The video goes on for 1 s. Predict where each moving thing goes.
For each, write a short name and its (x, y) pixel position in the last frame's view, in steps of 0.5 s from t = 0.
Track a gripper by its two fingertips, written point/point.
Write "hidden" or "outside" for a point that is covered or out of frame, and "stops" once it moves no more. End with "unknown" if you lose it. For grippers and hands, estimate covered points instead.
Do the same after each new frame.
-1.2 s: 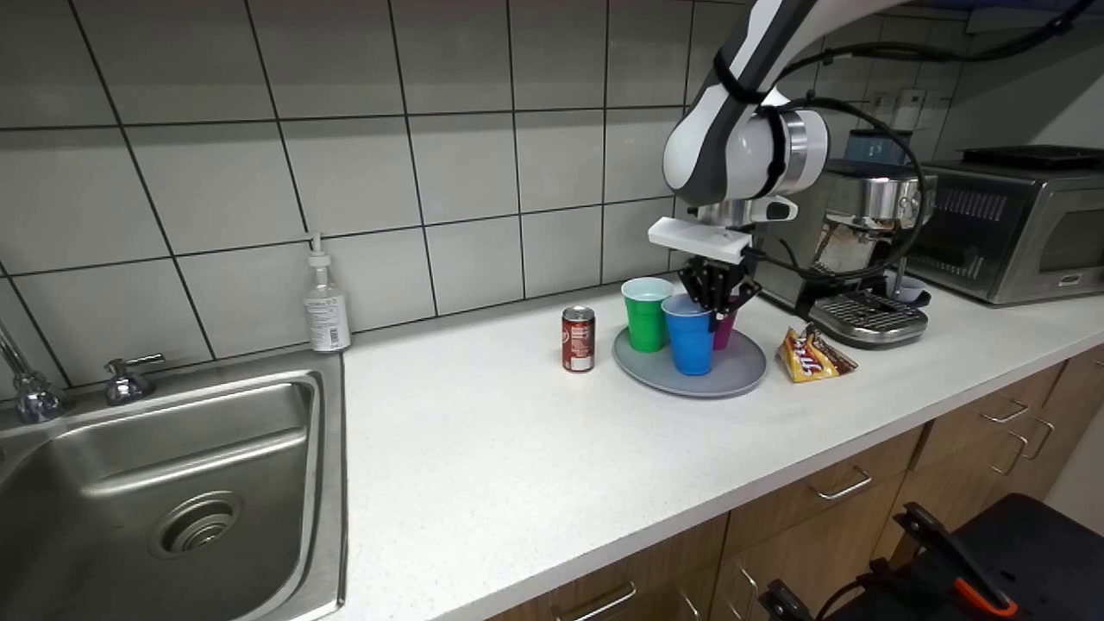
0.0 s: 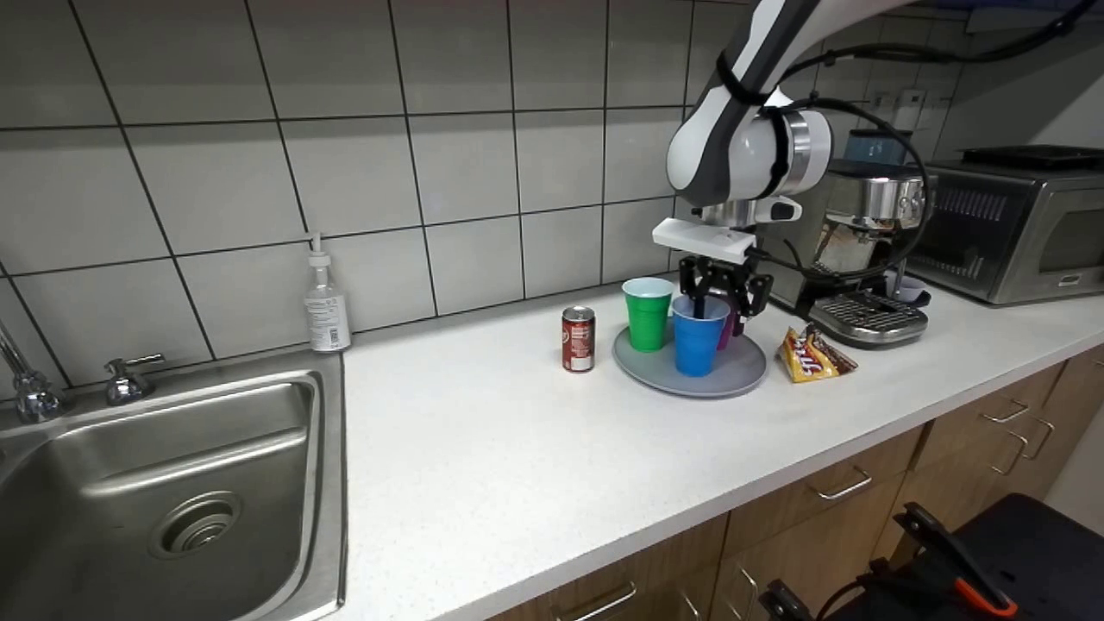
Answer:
gripper: (737, 334)/(700, 322) (751, 328)/(700, 312) (762, 318)/(707, 300)

